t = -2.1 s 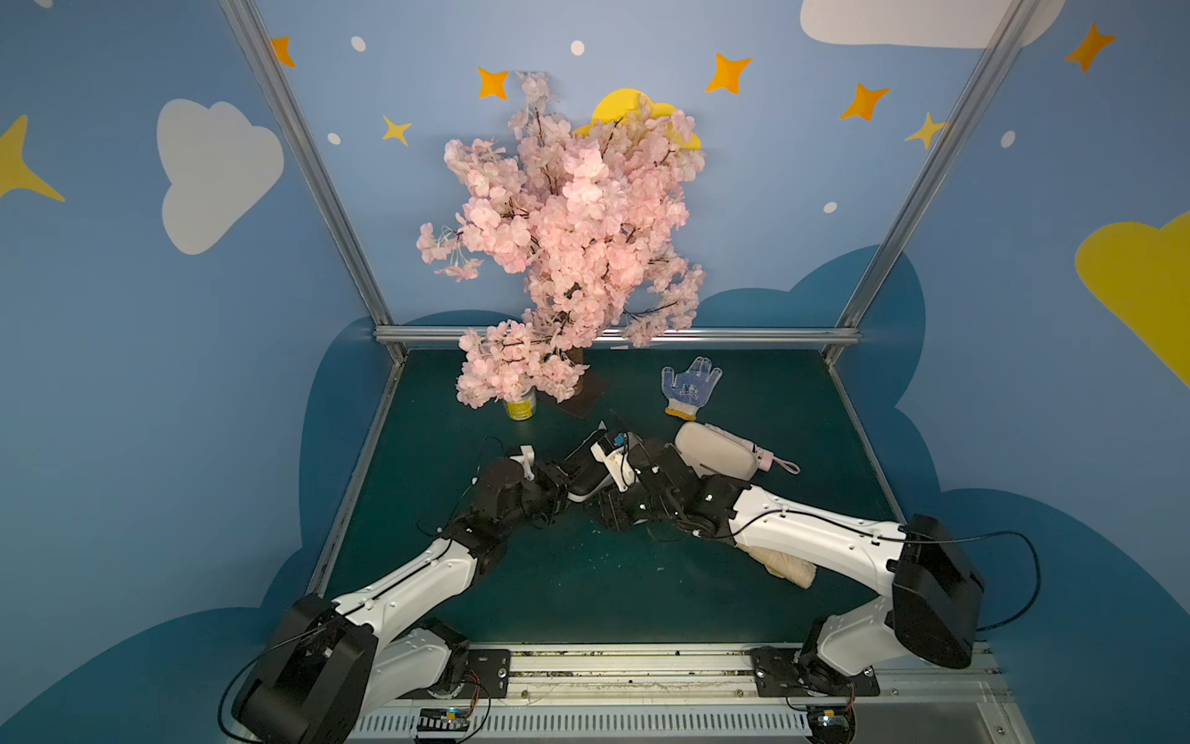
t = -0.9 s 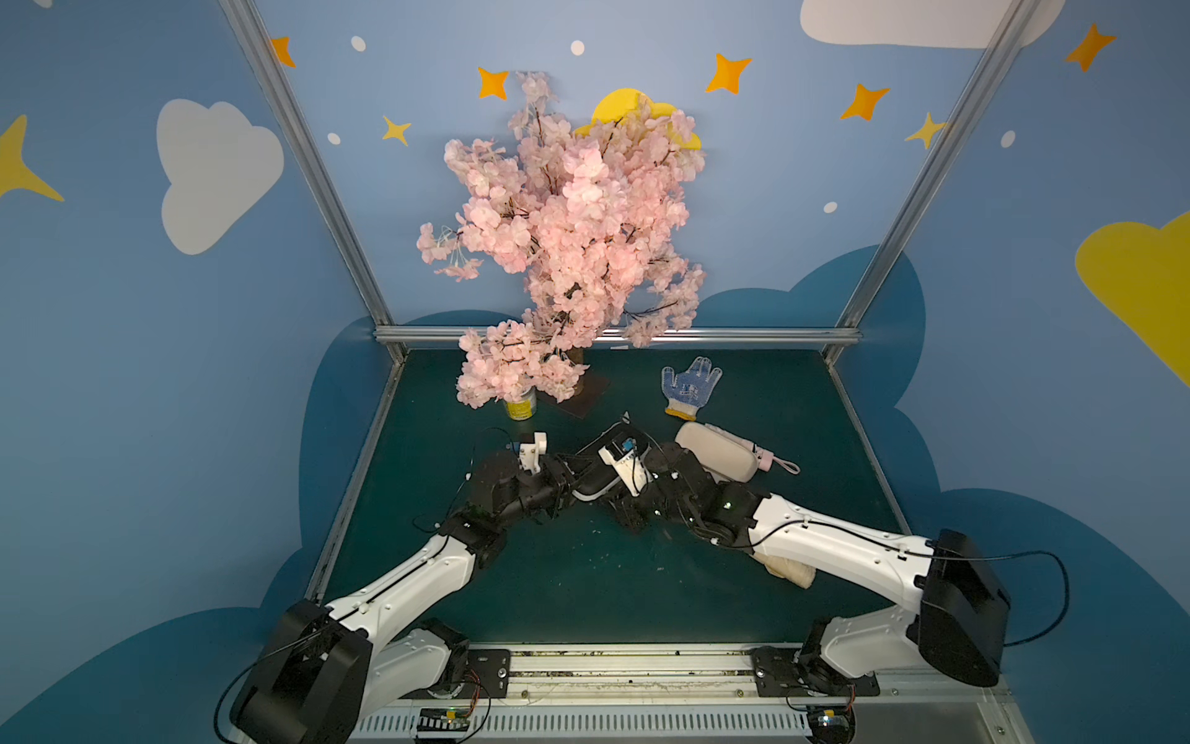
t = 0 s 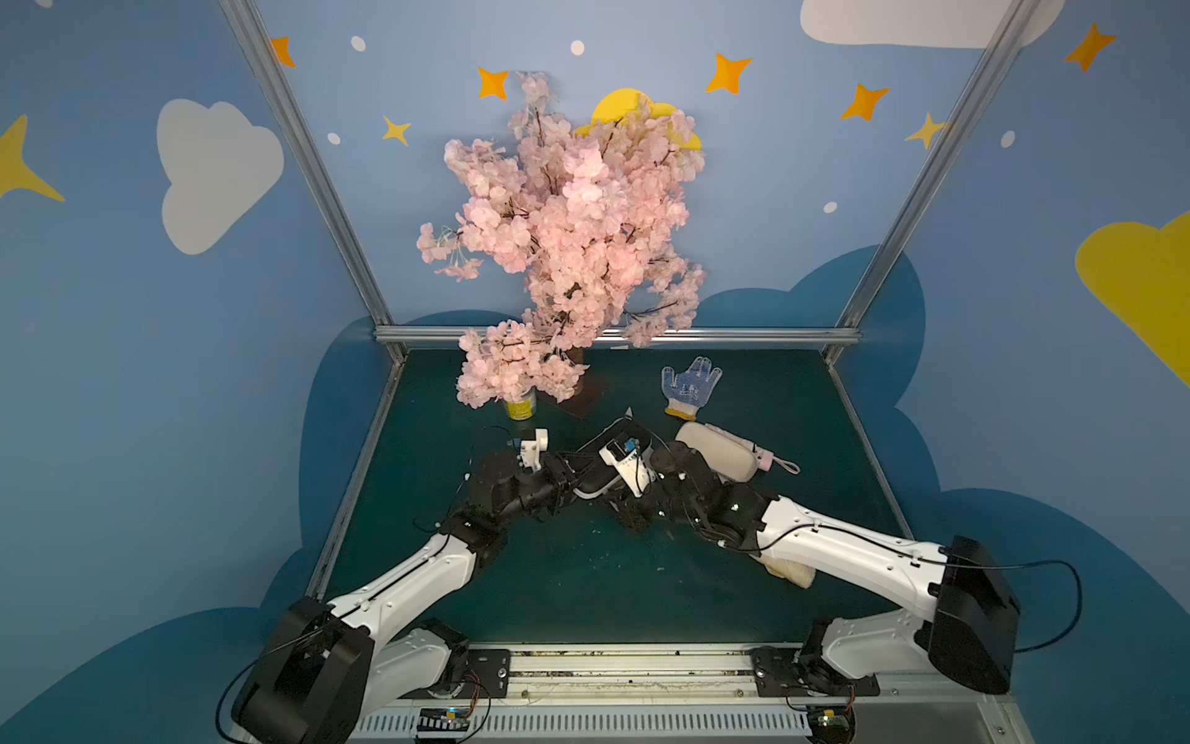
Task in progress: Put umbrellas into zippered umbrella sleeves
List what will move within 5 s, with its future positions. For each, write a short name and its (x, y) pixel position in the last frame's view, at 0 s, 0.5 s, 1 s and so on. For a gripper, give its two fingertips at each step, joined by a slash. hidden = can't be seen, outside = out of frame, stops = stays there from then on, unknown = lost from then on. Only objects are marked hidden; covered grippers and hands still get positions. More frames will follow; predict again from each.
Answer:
black zippered sleeve: (606, 459) (606, 458) (606, 458) (605, 459) (604, 465) (604, 475) (604, 488) (606, 495) (612, 488) (615, 476) (597, 463)
robot's left gripper: (597, 469)/(600, 457) (597, 468)/(601, 457) (598, 467)/(601, 456) (597, 471)/(600, 460) (590, 474)/(593, 463) (590, 482)/(594, 472) (590, 497)/(593, 488) (591, 501)/(594, 493) (599, 497)/(602, 490) (577, 493)/(583, 468) (583, 496)/(593, 468)
robot's right gripper: (597, 502)/(606, 491) (596, 502)/(605, 493) (599, 497)/(604, 492) (607, 493)/(607, 493) (636, 470)/(636, 470) (651, 455)/(651, 455) (658, 458)/(680, 442) (664, 459)/(677, 467) (632, 477)/(636, 484) (640, 466)/(643, 475) (623, 459)/(626, 470)

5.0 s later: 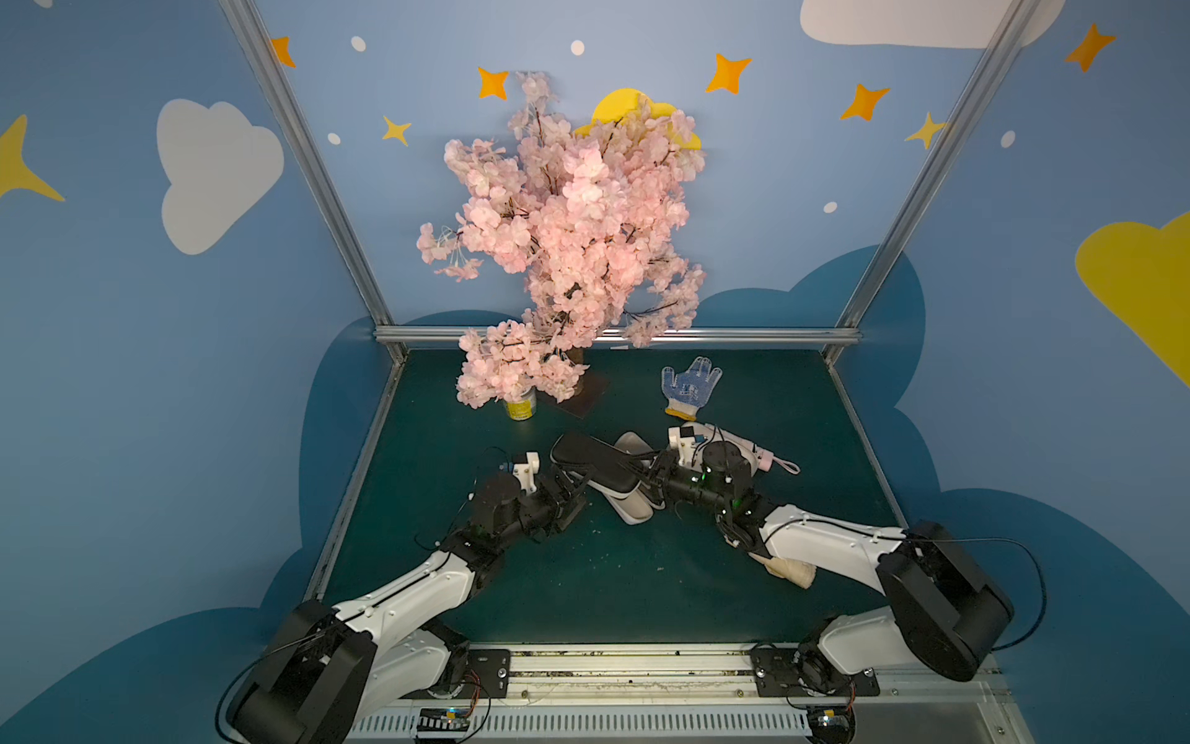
black zippered sleeve: (597, 463) (586, 465) (565, 465) (578, 467) (581, 467) (584, 475) (586, 478) (586, 476) (586, 474) (585, 476) (580, 485)
robot's left gripper: (583, 496)/(593, 468) (590, 467)/(593, 456) (567, 468)/(569, 457) (580, 468)/(582, 457) (584, 467)/(586, 456) (590, 481)/(592, 471) (578, 473)/(580, 462) (585, 477)/(587, 466) (588, 476)/(589, 466) (587, 478)/(589, 468) (580, 490)/(583, 480)
robot's right gripper: (623, 459)/(626, 470) (615, 462)/(619, 478) (640, 480)/(648, 480) (619, 500)/(627, 495) (620, 494)/(624, 490) (634, 483)/(634, 483) (628, 520)/(639, 505) (612, 512)/(622, 499) (616, 511)/(621, 504) (627, 501)/(627, 500) (632, 503)/(650, 485)

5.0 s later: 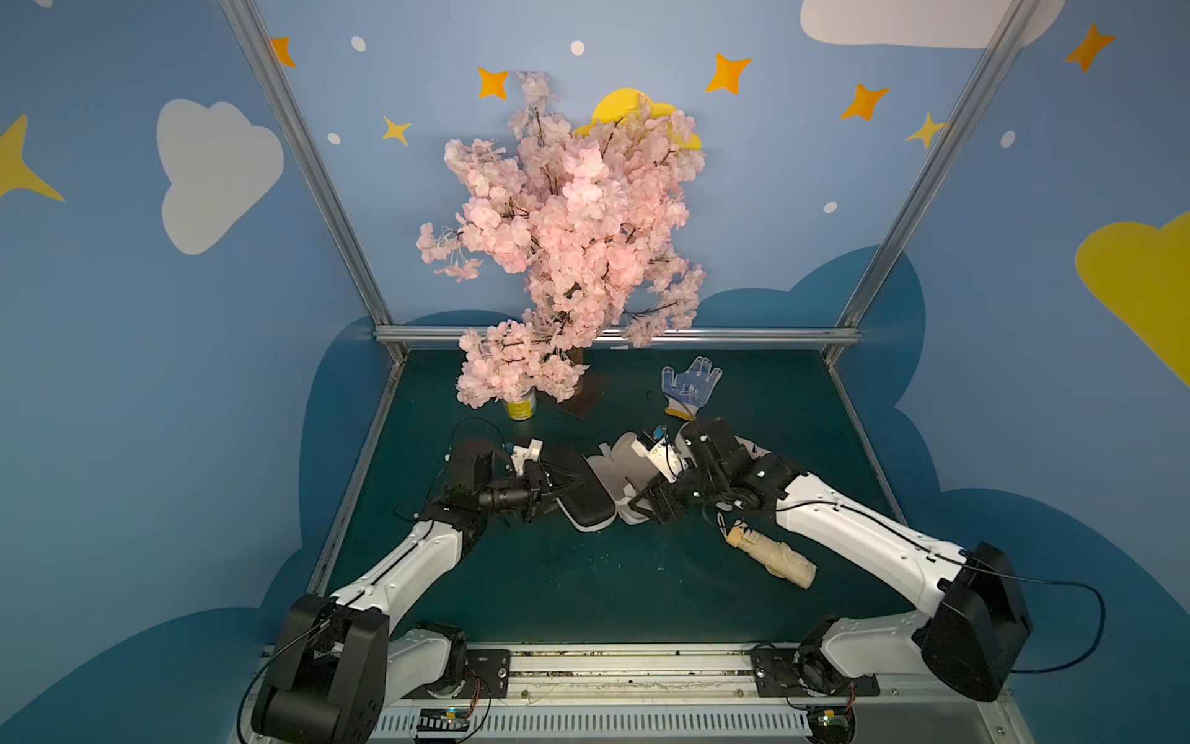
black zippered sleeve: (580, 485) (581, 495) (570, 502) (543, 511) (504, 513) stops
lavender sleeve with grey lining: (634, 478) (635, 484) (635, 484) (634, 478) (634, 478) (634, 478) (634, 478) (635, 479) (638, 486) (641, 495) (643, 503)
beige folded umbrella: (772, 554) (772, 554) (772, 554) (772, 554) (772, 554) (772, 554) (771, 554) (762, 553) (738, 551) (738, 551) (722, 552)
robot's left gripper: (580, 490)/(583, 480) (587, 502)/(591, 496) (580, 491)/(586, 481) (472, 460)/(489, 439) (478, 478)/(496, 456) (547, 498)/(578, 483) (593, 517)/(623, 506) (604, 506)/(617, 499) (610, 510)/(615, 508) stops
robot's right gripper: (632, 503)/(650, 485) (600, 486)/(616, 490) (586, 503)/(590, 507) (542, 523)/(550, 528) (501, 513)/(527, 526) (649, 491)/(683, 491) (759, 514)/(801, 534) (738, 532)/(775, 556) (730, 528)/(770, 544) (725, 555)/(766, 554) (714, 560)/(729, 557)

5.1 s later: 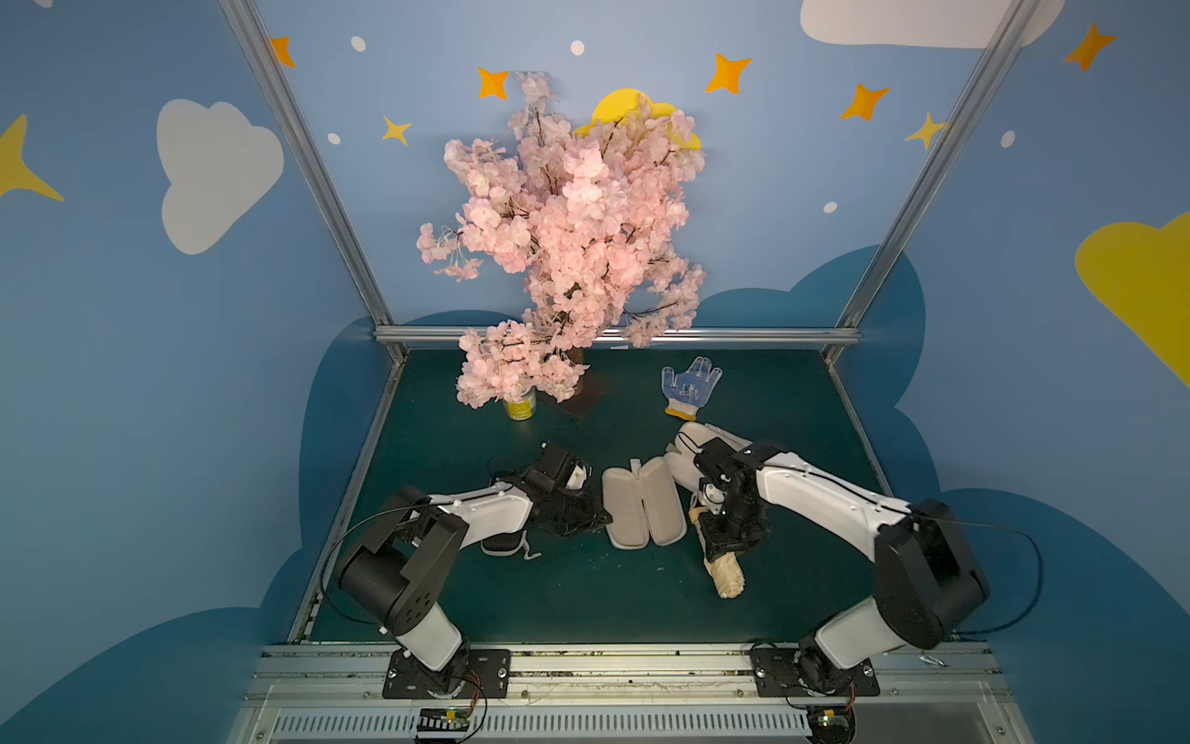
lavender sleeve with grey lining: (643, 504) (657, 511) (669, 524) stops
beige folded umbrella: (718, 552) (685, 555) (662, 538) (663, 536) (659, 532) (657, 529) (658, 530) (655, 528) (654, 528) (657, 530) hidden
robot's left gripper: (607, 519)/(610, 518) (630, 524)/(631, 523) (640, 543)/(640, 543) (637, 545)/(637, 545) (641, 542)/(641, 542) (642, 540)/(642, 540) (643, 542)/(644, 542) (643, 543)/(643, 543) (644, 542)/(644, 542) (640, 541)/(649, 539) (631, 532)/(638, 529)
robot's right gripper: (712, 560)/(727, 558) (667, 575)/(681, 576) (652, 544)/(666, 549) (656, 544)/(670, 547) (650, 536)/(664, 536) (648, 531)/(662, 530) (645, 517)/(675, 514) (657, 571)/(677, 569) (666, 563)/(680, 560) (692, 498)/(718, 500) (696, 509)/(712, 518)

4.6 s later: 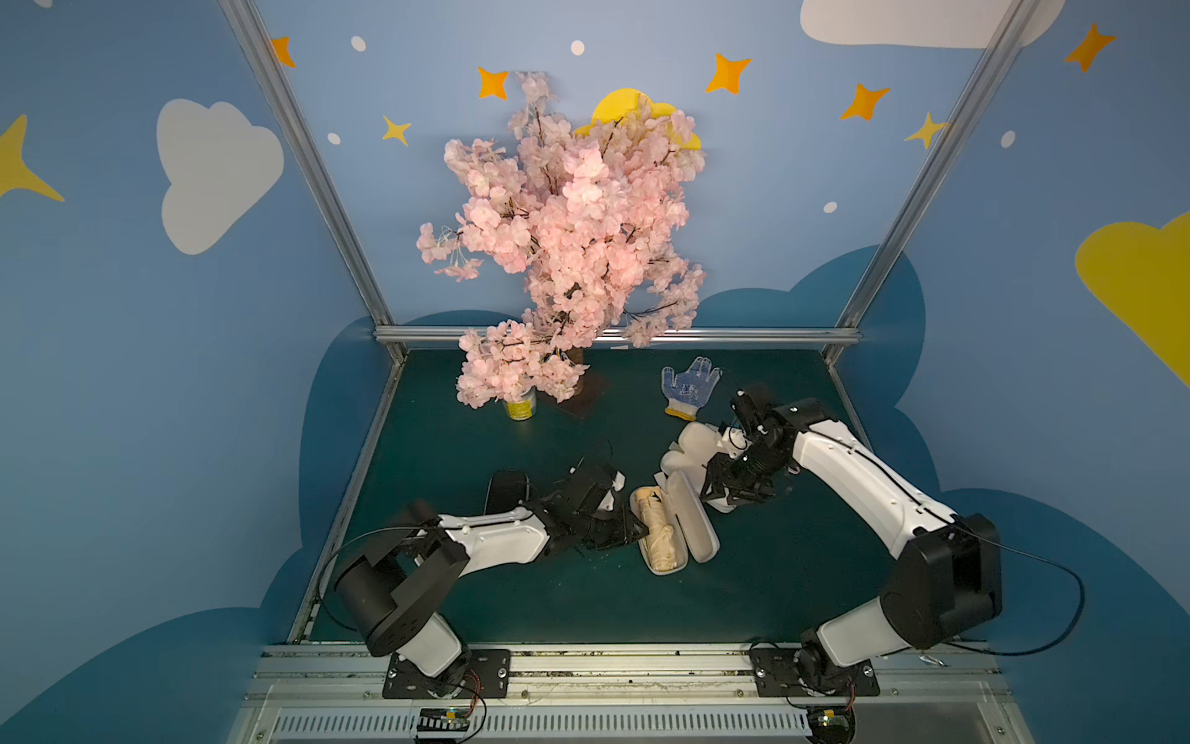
lavender sleeve with grey lining: (675, 523) (664, 526) (654, 528) (654, 528) (654, 528) (652, 528) (650, 528) (649, 528) (648, 528) (641, 527) (625, 525)
robot's left gripper: (639, 532)/(647, 530) (632, 536)/(639, 533) (635, 536)/(637, 535) (623, 532)/(636, 523) (633, 532)/(641, 527) (632, 535)/(638, 531) (631, 530)/(636, 525) (616, 534)/(627, 519) (619, 533)/(636, 520) (609, 525)/(632, 516) (584, 512)/(608, 504)
robot's right gripper: (702, 497)/(726, 501) (685, 508)/(700, 518) (646, 520)/(657, 527) (646, 521)/(655, 526) (678, 508)/(699, 520) (650, 531)/(669, 543) (644, 534)/(654, 540) (641, 518)/(649, 523) (645, 523)/(652, 530) (648, 538)/(669, 556) (616, 537)/(639, 554)

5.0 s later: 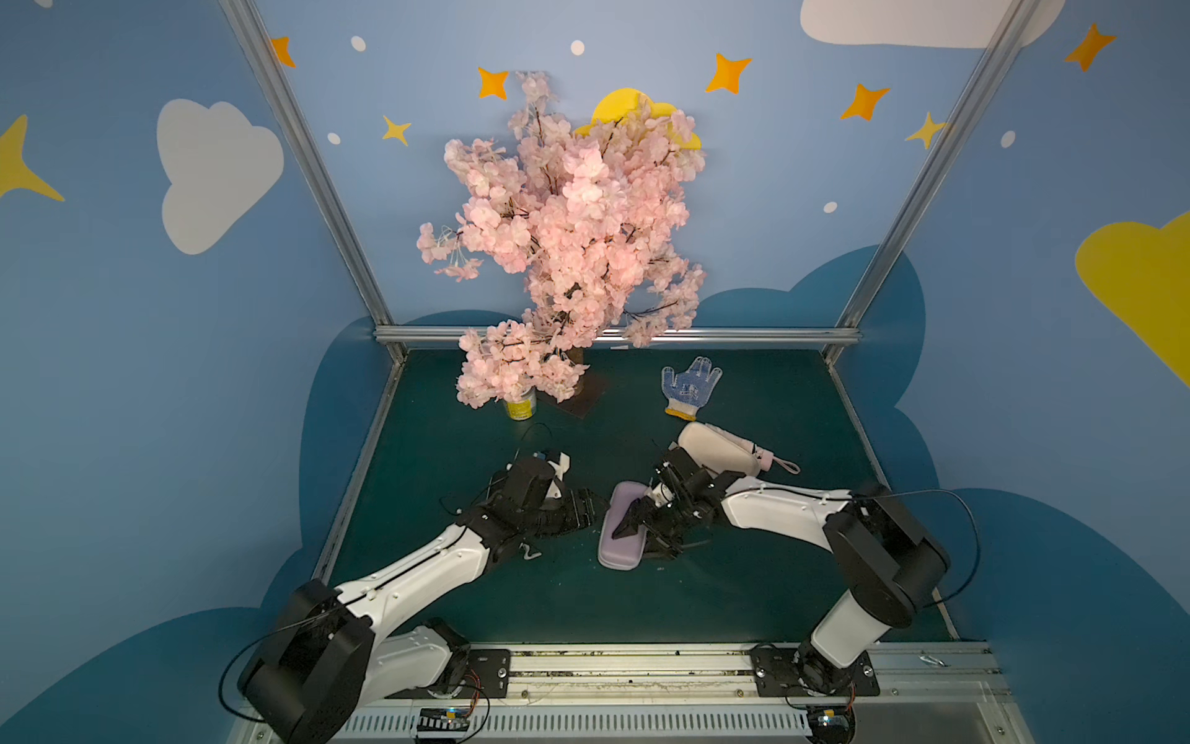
lavender sleeve with grey lining: (625, 525) (614, 520) (603, 516) (602, 517) (602, 545) stops
robot's left gripper: (584, 512)/(608, 504) (568, 518)/(592, 511) (605, 555)/(628, 553) (610, 568)/(635, 567) (579, 550)/(605, 545) (577, 536)/(604, 530) (567, 557)/(590, 545) (582, 554)/(594, 545) (589, 550)/(595, 540) (594, 537)/(598, 528) (593, 538)/(596, 530)
robot's right gripper: (616, 537)/(639, 554) (605, 519)/(630, 532) (585, 469)/(598, 467) (570, 484)/(582, 483) (615, 537)/(630, 537) (627, 542)/(654, 550) (613, 542)/(639, 549) (599, 548)/(621, 557) (605, 541)/(618, 555) (613, 536)/(628, 552) (616, 541)/(635, 560)

